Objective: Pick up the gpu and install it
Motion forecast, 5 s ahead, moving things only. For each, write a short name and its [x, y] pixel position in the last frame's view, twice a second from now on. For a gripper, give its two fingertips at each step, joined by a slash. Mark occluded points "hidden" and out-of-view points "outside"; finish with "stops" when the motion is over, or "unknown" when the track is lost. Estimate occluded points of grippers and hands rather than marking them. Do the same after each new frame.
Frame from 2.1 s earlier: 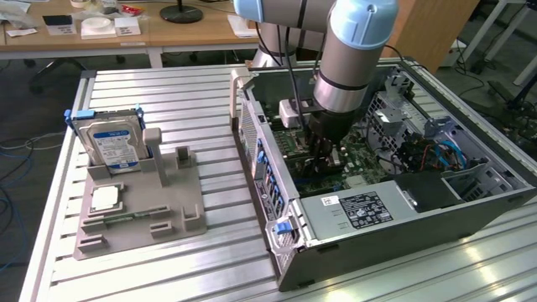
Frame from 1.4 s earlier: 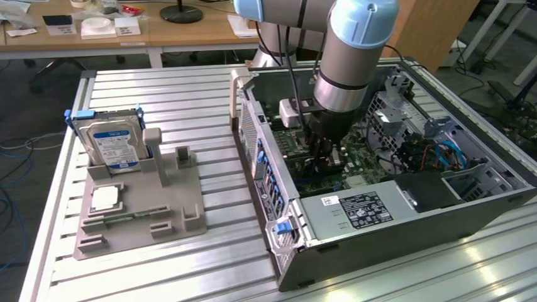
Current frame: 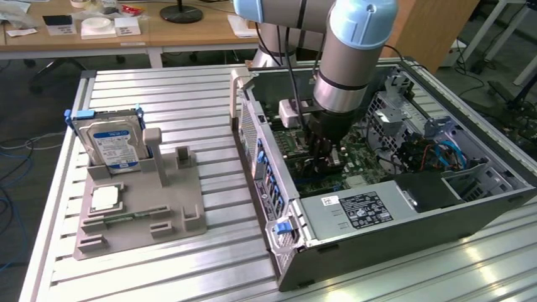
gripper: [310, 169]/[313, 176] [310, 170]/[313, 177] [310, 170]/[313, 178] [310, 171]/[313, 178] [309, 172]/[312, 179] [309, 172]/[311, 179] [308, 172]/[311, 179] [309, 169]/[313, 179] [311, 164]/[315, 173] [313, 157]/[317, 167] [314, 153]/[319, 163]

